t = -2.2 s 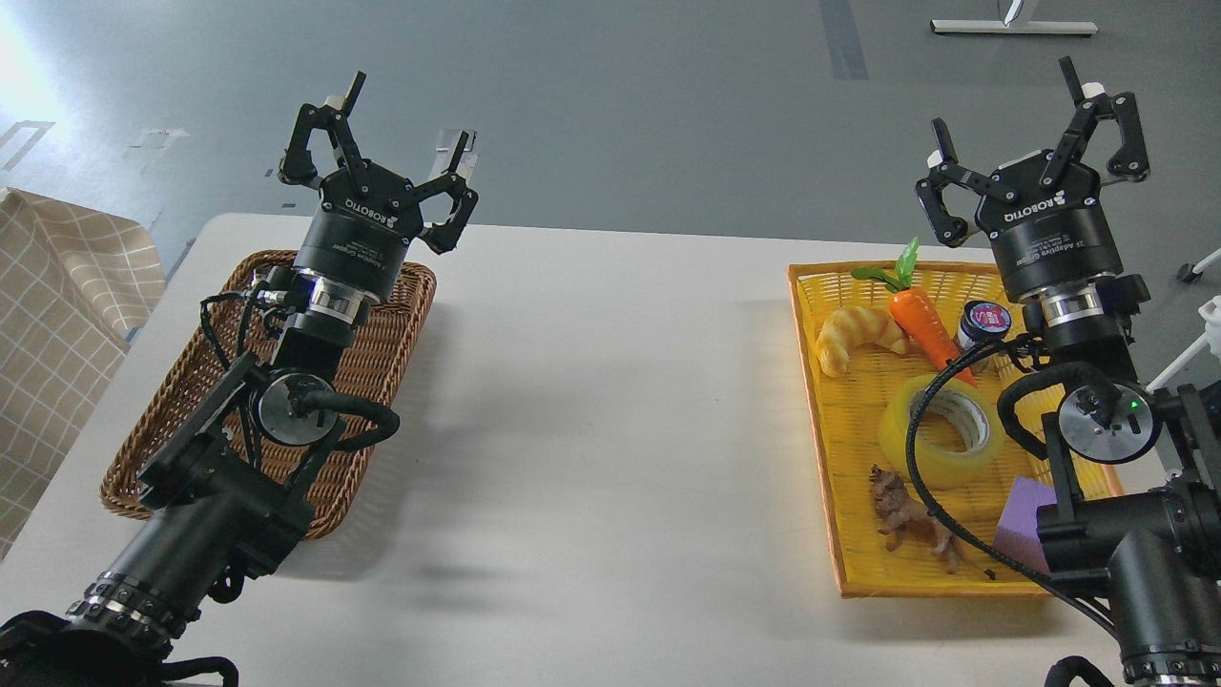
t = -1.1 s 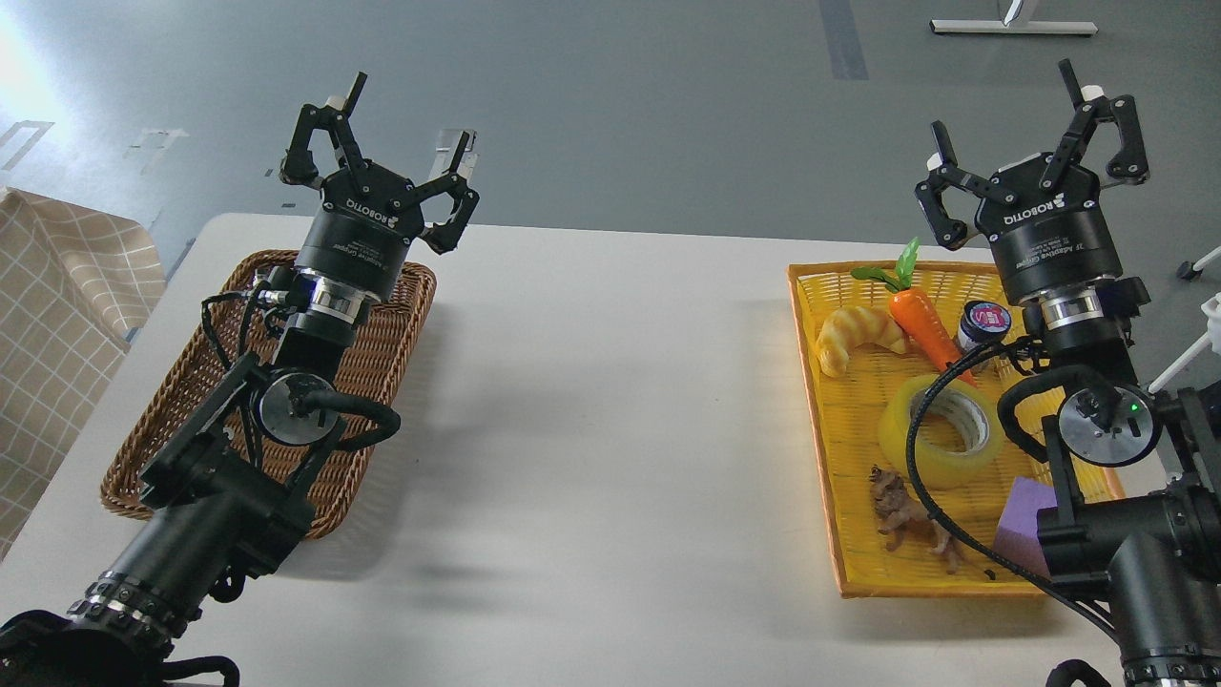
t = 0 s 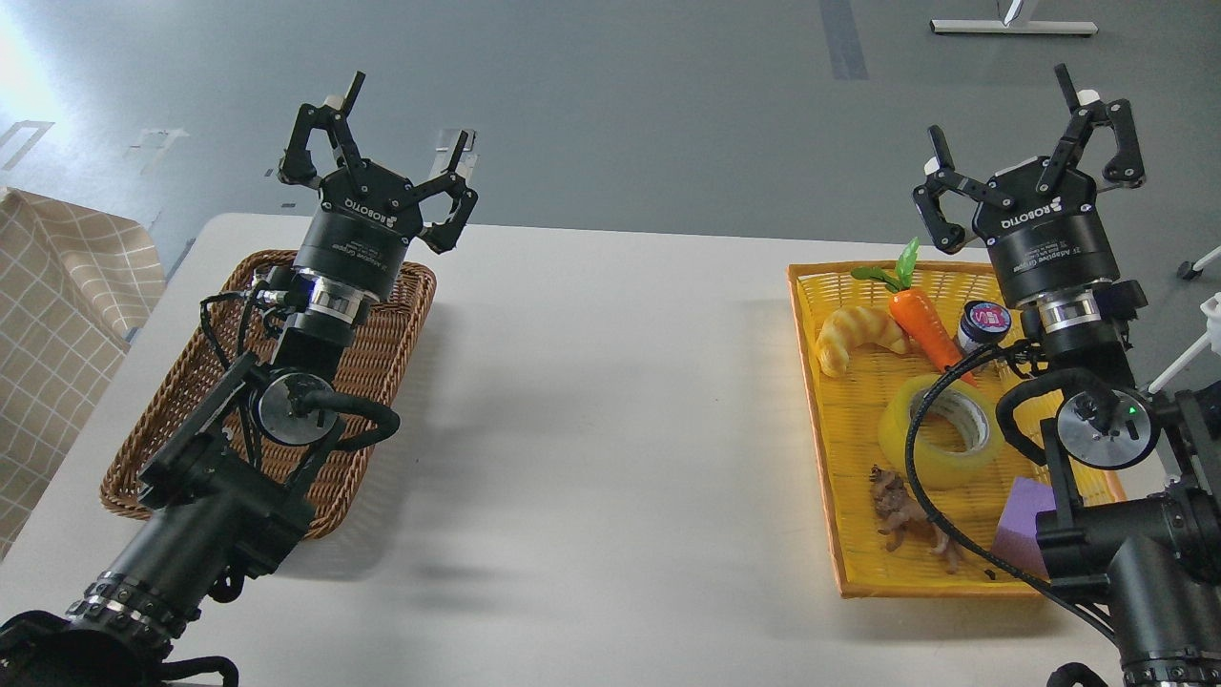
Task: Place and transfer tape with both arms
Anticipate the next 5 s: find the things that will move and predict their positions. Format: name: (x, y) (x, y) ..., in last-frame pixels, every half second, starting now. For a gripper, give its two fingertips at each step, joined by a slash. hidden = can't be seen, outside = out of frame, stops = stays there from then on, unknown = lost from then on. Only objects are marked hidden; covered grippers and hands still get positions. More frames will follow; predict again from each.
robot's right gripper: (1063, 68)/(945, 122) (1063, 69)/(944, 123) (1061, 68)/(943, 123) (1076, 58)/(960, 124) (1148, 36)/(1067, 129) (1073, 15)/(1073, 91) (989, 160)/(1057, 171) (957, 330)/(1036, 306) (984, 401)/(1063, 376) (978, 411)/(1050, 391) (958, 416)/(1020, 397)

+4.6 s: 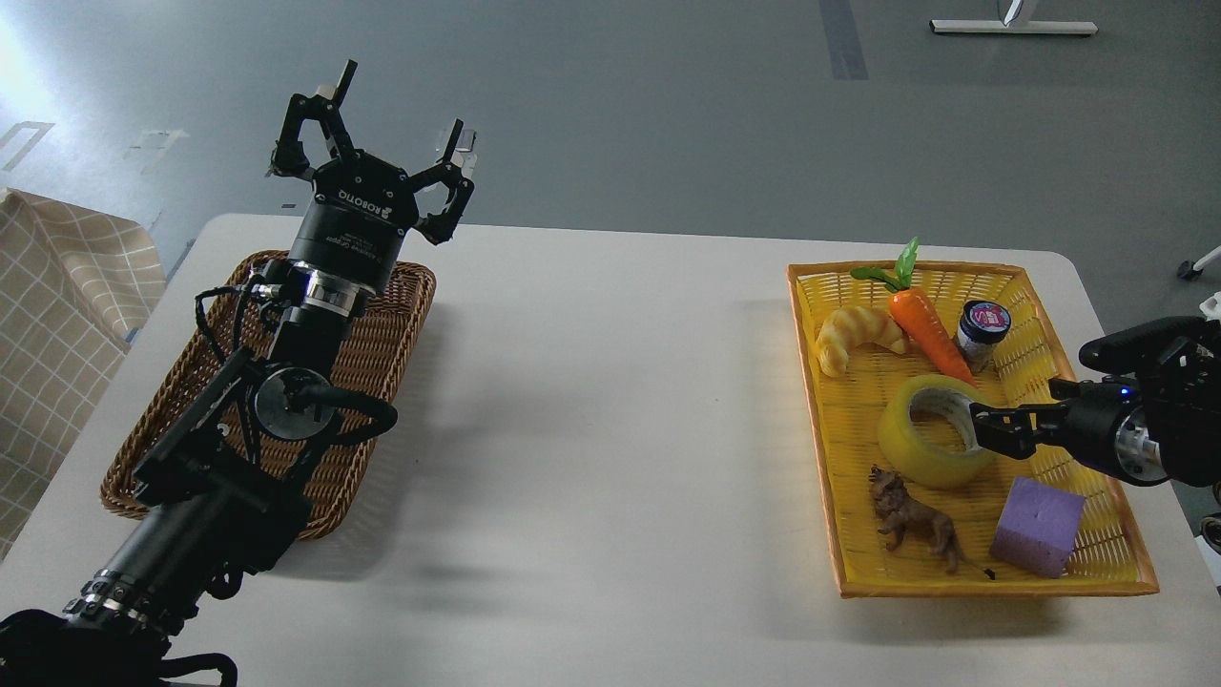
yellow tape roll: (941, 429) (941, 429) (943, 431) (941, 409) (911, 302) (809, 254) (701, 324) (636, 388) (615, 401) stops
robot's right gripper: (973, 412)/(1042, 392) (956, 421)/(1013, 403) (964, 424)/(990, 416) (980, 408)/(980, 408) (958, 289)/(958, 289) (814, 229)/(814, 229) (704, 309)/(704, 309) (662, 363)/(662, 363) (636, 382)/(642, 378) (627, 387)/(639, 379) (626, 399)/(669, 371)

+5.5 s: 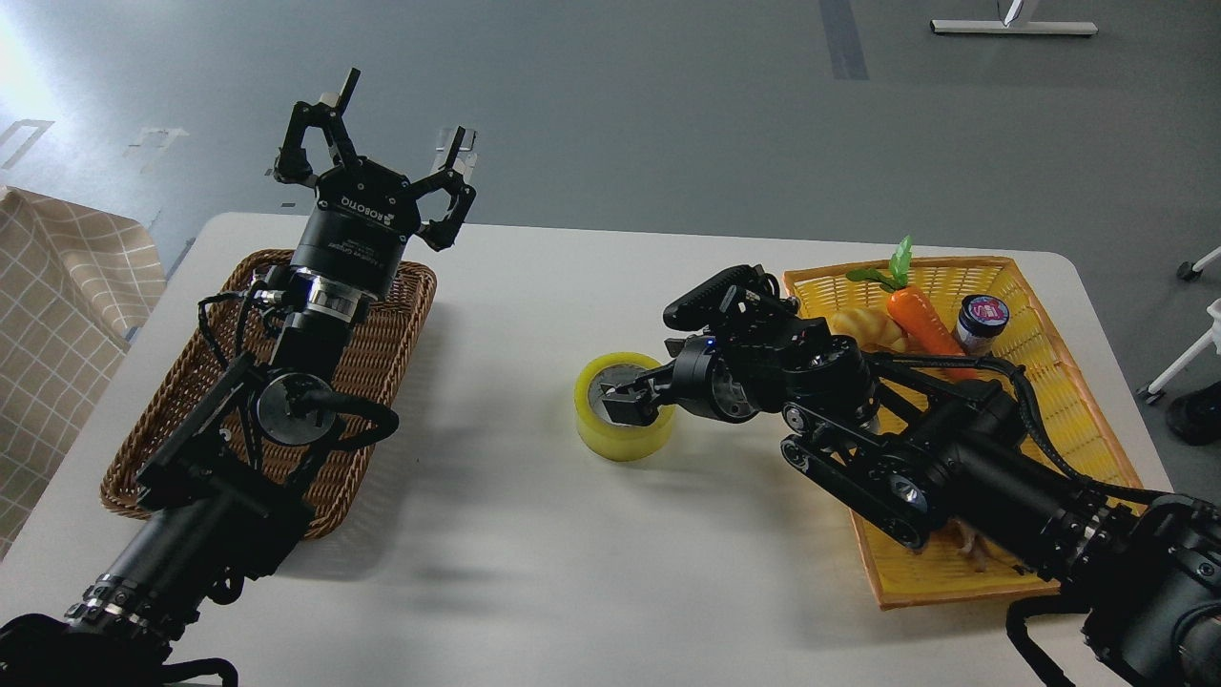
robot's left gripper: (353, 76)/(450, 127) (353, 77)/(449, 128) (351, 70)/(448, 122) (354, 67)/(451, 120) (337, 60)/(433, 116) (376, 66)/(459, 133) (454, 10)/(504, 93) (596, 108)/(586, 155) (678, 222)/(630, 218) (697, 234)/(641, 221) (695, 272)/(638, 232)
robot's right gripper: (605, 393)/(665, 355) (649, 283)/(715, 252) (810, 77)/(857, 110) outside/(998, 17) outside/(1023, 47) outside/(1076, 80) outside/(1096, 96) outside/(1093, 116) outside/(1091, 123) stops

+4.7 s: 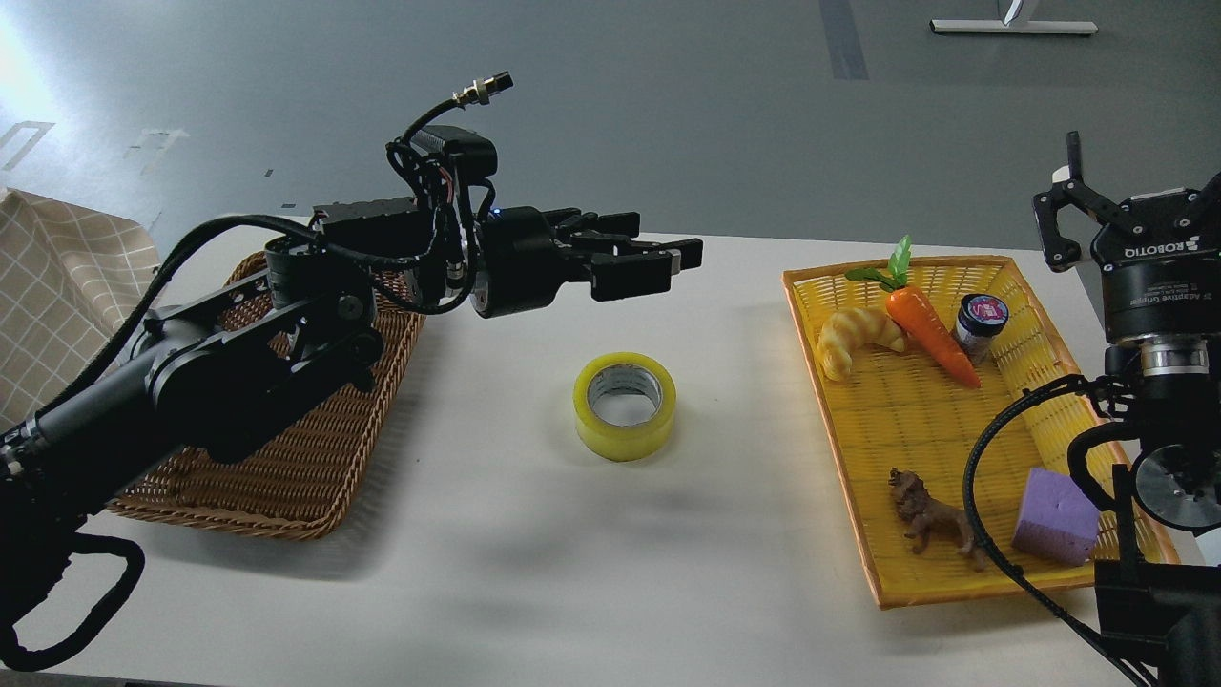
yellow tape roll: (626, 405) (626, 405) (626, 405) (626, 405) (626, 405) (626, 405) (626, 405) (632, 412) (638, 400) (606, 284) (437, 227)
robot's left gripper: (697, 253)/(639, 227) (682, 295)/(627, 247) (633, 349)/(586, 294) (639, 366)/(591, 315) (632, 371)/(581, 325) (626, 386)/(576, 339) (627, 383)/(590, 349) (627, 385)/(606, 367) (624, 376)/(624, 376) (587, 247)/(587, 247) (414, 196)/(414, 196)
robot's right gripper: outside/(1087, 129) outside/(1088, 127) outside/(1084, 133) outside/(1076, 147) (1219, 123)/(1075, 154) (1217, 130)/(1074, 161) stops

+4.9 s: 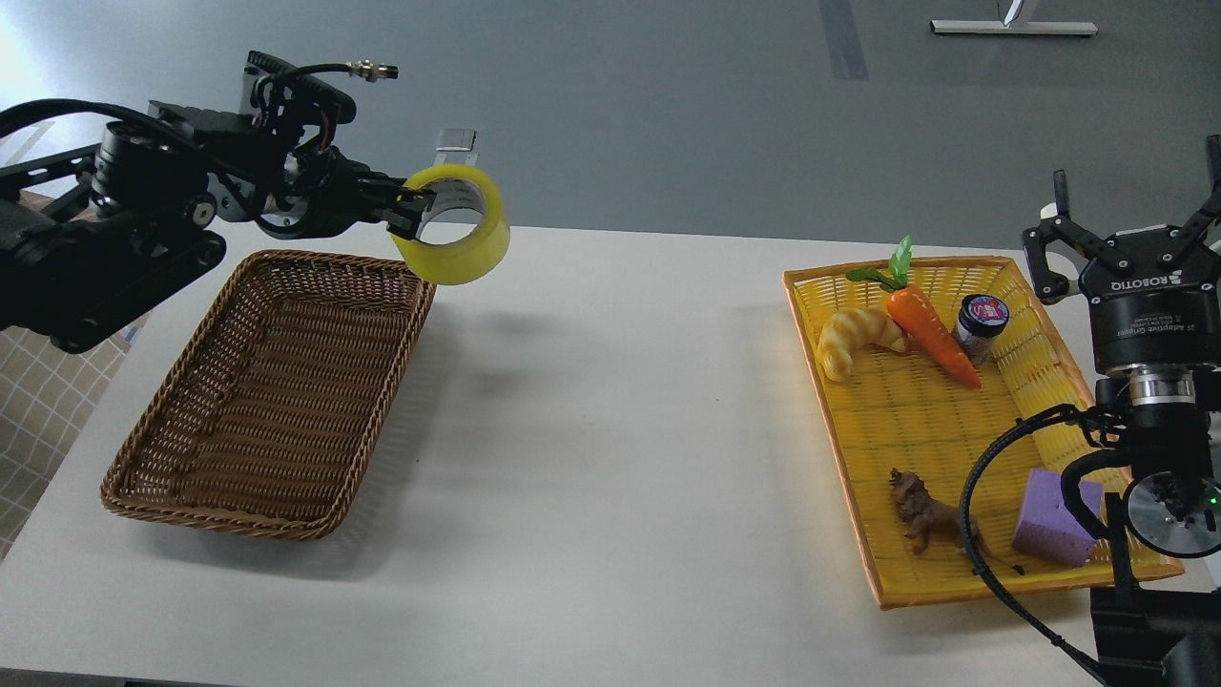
yellow tape roll: (450, 223) (330, 259) (298, 335) (279, 353) (286, 362) (292, 367) stops
robot's left gripper: (434, 197)/(434, 197) (305, 227)/(305, 227) (269, 309)/(269, 309) (247, 332)/(247, 332) (260, 340)/(260, 340) (264, 347)/(264, 347) (283, 355)/(240, 347) (301, 326)/(251, 326) (304, 73)/(257, 112) outside outside/(447, 20)
robot's right gripper: (1215, 139)/(1073, 169) (1217, 136)/(1074, 166) (1218, 134)/(1075, 164) (1217, 135)/(1075, 165) (1218, 135)/(1075, 165) (1218, 136)/(1075, 166) (1219, 135)/(1076, 165) outside/(1078, 163) outside/(1077, 158) outside/(1079, 122) (1196, 16)/(1047, 69)

